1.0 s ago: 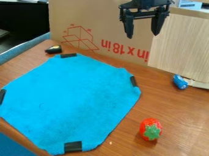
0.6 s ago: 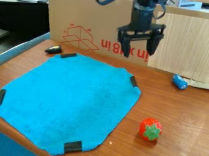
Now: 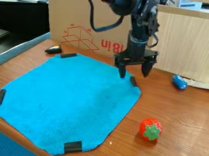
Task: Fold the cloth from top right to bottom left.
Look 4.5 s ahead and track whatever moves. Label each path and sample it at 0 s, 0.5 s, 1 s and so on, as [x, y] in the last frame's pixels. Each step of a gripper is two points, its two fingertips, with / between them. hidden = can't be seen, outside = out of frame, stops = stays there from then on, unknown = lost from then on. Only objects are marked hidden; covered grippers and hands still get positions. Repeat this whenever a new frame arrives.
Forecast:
blue cloth: [70, 101] [70, 101] [72, 101] [72, 100] [68, 101] [61, 101] [57, 101] [51, 102] [44, 104] [37, 105]
robot gripper: [122, 78]/[145, 77] [123, 87]/[145, 84] [127, 88]/[137, 86] [124, 82]/[131, 79] [108, 68]/[114, 66] [77, 65]/[85, 64] [47, 71]/[55, 71] [33, 72]/[43, 71] [18, 72]/[32, 70] [3, 73]/[20, 70]

